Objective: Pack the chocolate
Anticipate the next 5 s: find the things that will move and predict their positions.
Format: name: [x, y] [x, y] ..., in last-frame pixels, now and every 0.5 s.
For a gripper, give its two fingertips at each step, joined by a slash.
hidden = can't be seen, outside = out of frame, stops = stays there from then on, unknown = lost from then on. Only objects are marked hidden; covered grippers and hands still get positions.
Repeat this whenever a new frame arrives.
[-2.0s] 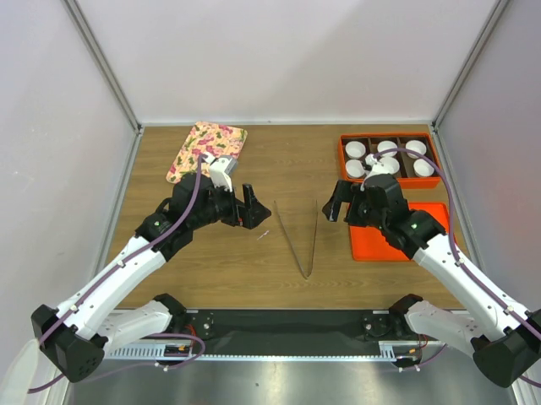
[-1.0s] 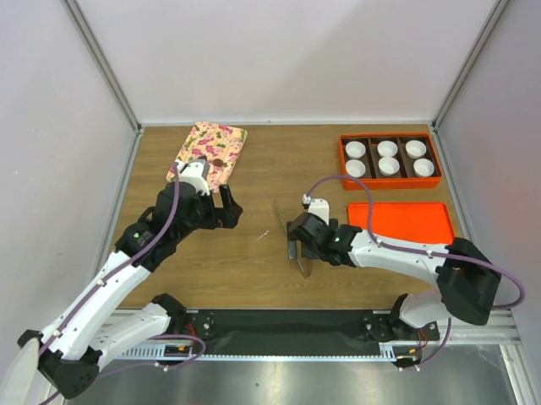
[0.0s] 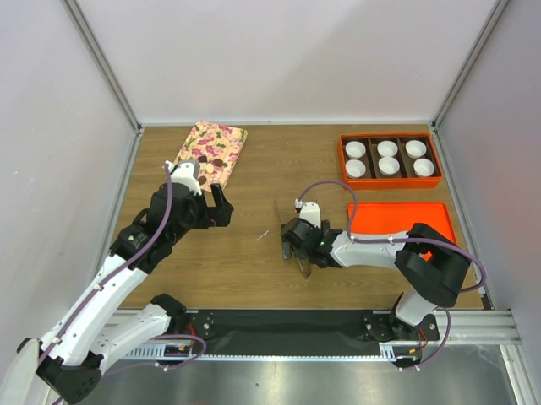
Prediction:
metal tongs: [300, 240] [300, 240] [299, 240] [300, 219] [293, 199] [257, 176] [242, 175] [241, 176] stops
robot's left gripper: [201, 208]/[231, 207] [201, 208]/[231, 206] [201, 208]/[230, 206] [203, 206]/[232, 205] [196, 206]/[226, 204] [168, 194]/[200, 192] [158, 199]/[192, 199] [154, 202]/[189, 202] [155, 202]/[189, 203] stops
robot's right gripper: [289, 247]/[316, 245] [290, 246]/[316, 243] [291, 247]/[313, 244] [297, 212]/[317, 208] [294, 212]/[312, 207] [253, 183]/[269, 177] [238, 179]/[251, 172] [240, 182]/[249, 176] [239, 187]/[247, 181] stops

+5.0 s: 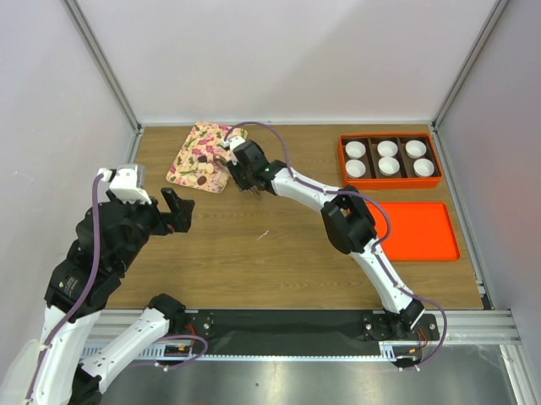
metal tongs: [238, 177] [253, 151] [359, 148] [411, 150] [424, 157] [420, 160] [418, 159] [417, 157] [371, 136] [284, 154] [228, 179]
brown oval chocolate: [218, 162] [215, 130] hidden hidden hidden hidden hidden hidden hidden [414, 154] [414, 154]
robot's left gripper: [158, 199]/[192, 200] [163, 198]/[197, 198] [179, 199]/[210, 201] [185, 199]/[216, 201] [187, 197]/[218, 199] [188, 196]/[219, 197] [189, 194]/[221, 195] [190, 194]/[221, 196] [188, 192]/[219, 192] [179, 196]/[211, 194] [174, 199]/[206, 197]
robot's right gripper: [238, 183]/[244, 179] [244, 155]/[251, 151] [367, 144]/[375, 145] [422, 161]/[429, 164] [420, 161]/[427, 164] [415, 161]/[422, 164] [414, 159]/[423, 162] [412, 156]/[422, 160] [389, 133]/[401, 136] [270, 164]/[281, 161] [227, 186]/[237, 181]

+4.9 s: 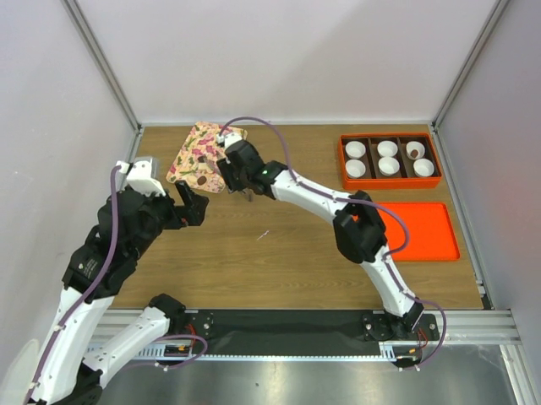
metal tongs: [228, 178] [227, 183] [229, 183] [236, 178] [243, 172] [331, 159] [414, 165] [431, 176] stops
round white chocolate: [210, 168] [210, 168] [212, 165] [218, 156] [224, 148] [320, 130] hidden hidden hidden hidden hidden
robot's left gripper: [175, 199]/[206, 197] [174, 199]/[206, 198] [173, 200]/[204, 198] [173, 199]/[205, 198] [177, 198]/[208, 197] [186, 199]/[216, 199] [194, 199]/[224, 199] [197, 198]/[226, 198] stops
robot's right gripper: [228, 183]/[239, 178] [226, 190]/[237, 185] [226, 196]/[236, 191] [230, 195]/[238, 191] [244, 177]/[251, 173] [329, 163]/[337, 162] [412, 169]/[421, 172] [425, 183]/[432, 188] [422, 180]/[430, 186] stops

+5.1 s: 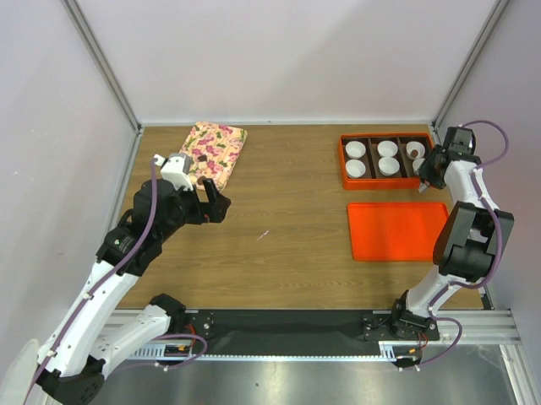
metal tongs: [427, 175] [398, 165] [292, 161] [236, 186] [230, 189] [225, 193] [223, 194] [226, 192] [230, 190] stops
brown oval chocolate: [202, 180] [202, 180] [202, 180] [202, 180] [202, 179] [203, 179] [205, 178] [210, 175] stops
robot's left gripper: [199, 199]/[228, 200] [197, 199]/[227, 199] [184, 189]/[216, 189] [174, 187]/[206, 186] stops
robot's right gripper: [419, 176]/[428, 182] [414, 161]/[425, 166] [283, 161]/[295, 158] [231, 189]/[242, 184] [221, 197]/[232, 191] [219, 200]/[230, 194] [221, 203]/[231, 198] [228, 199]/[237, 194] [228, 194]/[237, 190] stops

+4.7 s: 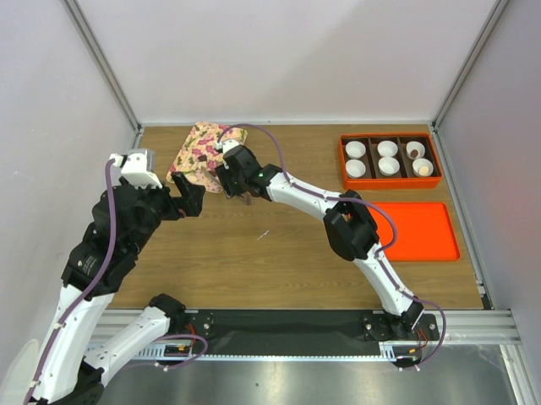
metal tongs: [228, 186] [228, 187] [230, 190] [233, 190] [267, 172] [339, 161] [401, 162] [398, 163] [395, 161] [394, 161] [350, 142]
brown oval chocolate: [213, 173] [212, 174] [212, 174] [212, 171] [249, 149] [329, 136] [400, 140] [396, 142] [392, 144] [390, 148] hidden
robot's left gripper: [170, 187]/[203, 186] [170, 187]/[203, 186] [170, 187]/[203, 186] [171, 187]/[203, 185] [171, 183]/[204, 181] [179, 184]/[211, 183] [184, 184]/[215, 183] [185, 184]/[216, 184] [185, 184]/[217, 184] [187, 185]/[219, 184] [179, 179]/[212, 179]
robot's right gripper: [226, 191]/[237, 185] [226, 192]/[237, 186] [228, 195]/[238, 189] [232, 196]/[239, 193] [248, 174]/[254, 171] [363, 156]/[370, 156] [398, 166]/[405, 168] [393, 165]/[400, 168] [390, 164]/[397, 167] [387, 161]/[398, 164] [345, 147]/[356, 149]

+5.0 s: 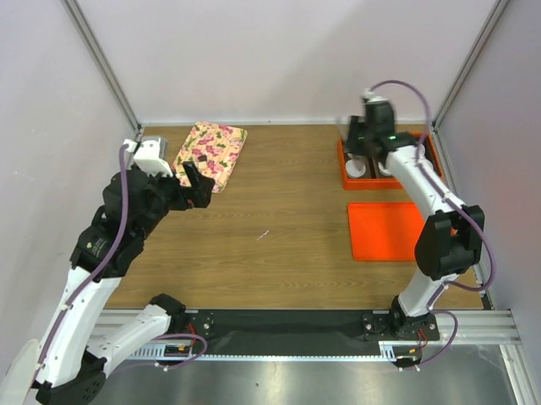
metal tongs: [350, 142] [275, 170] [225, 187] [218, 187] [223, 184] [235, 175] [312, 168] [387, 177] [397, 180] [394, 181] [390, 181]
square white chocolate: [202, 166] [202, 166] [202, 166] [202, 166] [206, 162] [216, 152] [298, 140] hidden hidden hidden hidden
robot's left gripper: [179, 179]/[212, 179] [165, 178]/[199, 178] [165, 181]/[198, 180] [166, 182]/[199, 181] [166, 182]/[199, 181] [166, 182]/[199, 181] [171, 185]/[204, 184] [182, 185]/[214, 186] [184, 186]/[216, 186] [187, 183]/[218, 184] [189, 184]/[220, 184]
robot's right gripper: [344, 148]/[356, 149] [236, 193]/[247, 188] [219, 191]/[230, 185] [217, 195]/[227, 189] [221, 194]/[228, 189] [232, 181]/[239, 177] [311, 168]/[319, 167] [388, 180]/[397, 182] [392, 186]/[401, 189] [387, 184]/[397, 187] [385, 183]/[395, 186]

